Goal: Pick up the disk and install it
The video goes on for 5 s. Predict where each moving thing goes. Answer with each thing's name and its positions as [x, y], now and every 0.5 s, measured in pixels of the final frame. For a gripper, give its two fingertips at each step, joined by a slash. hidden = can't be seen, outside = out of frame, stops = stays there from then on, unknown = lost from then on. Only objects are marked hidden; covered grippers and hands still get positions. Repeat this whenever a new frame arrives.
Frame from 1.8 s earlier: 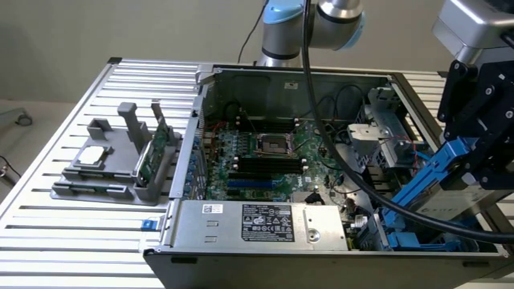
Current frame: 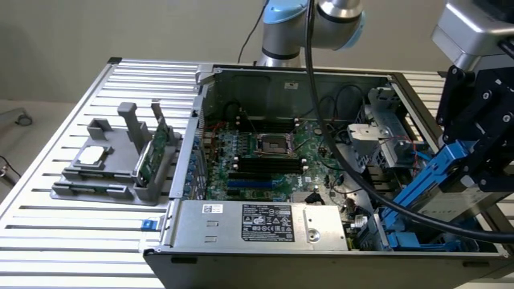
hard disk in blue caddy: [436, 199] [435, 200] [434, 201] [434, 201] [433, 201] [433, 201] [432, 201] [431, 203] [430, 204] [430, 206] [428, 208]
black robot gripper: [434, 174]/[441, 189] [432, 175]/[439, 190] [431, 176]/[437, 190] [430, 176]/[437, 190] [430, 176]/[436, 190] [429, 176]/[435, 190] [428, 176]/[434, 190] [427, 177]/[433, 191] [426, 178]/[432, 192] stops

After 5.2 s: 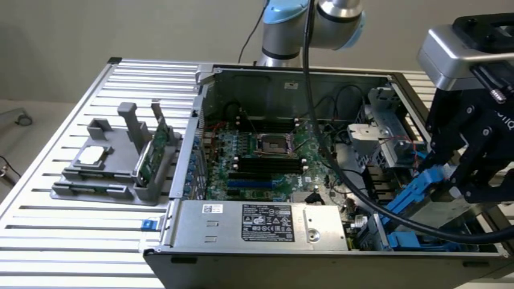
hard disk in blue caddy: [426, 213] [419, 222] [414, 227] stops
black robot gripper: [419, 168]/[434, 199] [418, 169]/[433, 200] [418, 173]/[430, 199] [419, 181]/[426, 195] [422, 184]/[426, 192] [426, 185]/[429, 191] [427, 189]/[430, 195] [427, 193]/[430, 198] [427, 197]/[430, 202] [425, 200]/[428, 206] [423, 204]/[426, 210]

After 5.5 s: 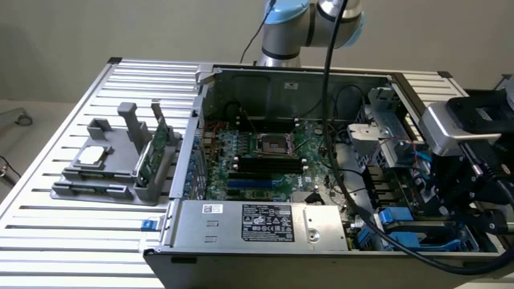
black robot gripper: [421, 208]/[424, 214] [418, 211]/[421, 217] [415, 214]/[419, 220] [415, 215]/[418, 220] [419, 209]/[422, 215] [425, 203]/[429, 209] [433, 196]/[436, 201] [433, 196]/[436, 201] [433, 196]/[436, 201] [432, 193]/[437, 203] [430, 189]/[438, 206]

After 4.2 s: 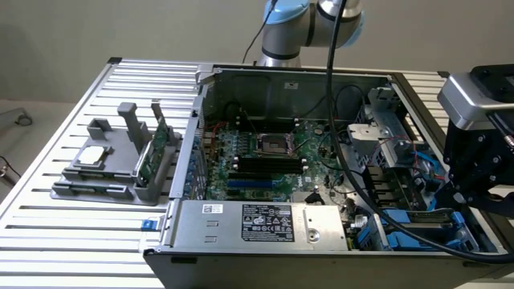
black robot gripper: [433, 196]/[436, 201] [431, 191]/[438, 205] [429, 189]/[439, 207] [429, 189]/[439, 207] [429, 189]/[440, 208] stops

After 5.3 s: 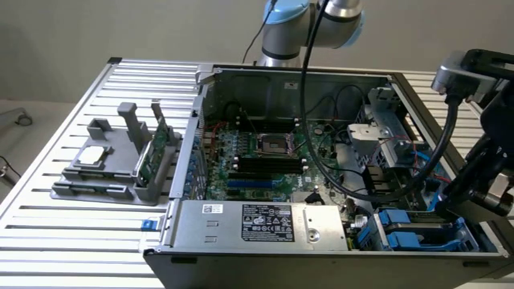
black robot gripper: [433, 196]/[438, 212] [433, 196]/[437, 212] [434, 195]/[437, 210] [434, 192]/[438, 208] [432, 187]/[437, 203] [429, 183]/[437, 199] [425, 180]/[434, 197] [422, 177]/[433, 194] [420, 174]/[432, 193] stops

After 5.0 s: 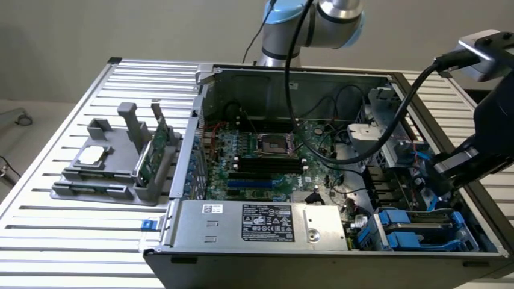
black robot gripper: [418, 172]/[432, 193] [417, 173]/[433, 195] [417, 175]/[434, 197] [416, 176]/[435, 199] [415, 178]/[435, 201] [413, 179]/[435, 203] [411, 179]/[435, 205] [408, 180]/[433, 206] [405, 180]/[430, 206] [402, 179]/[428, 205] [400, 176]/[427, 202]

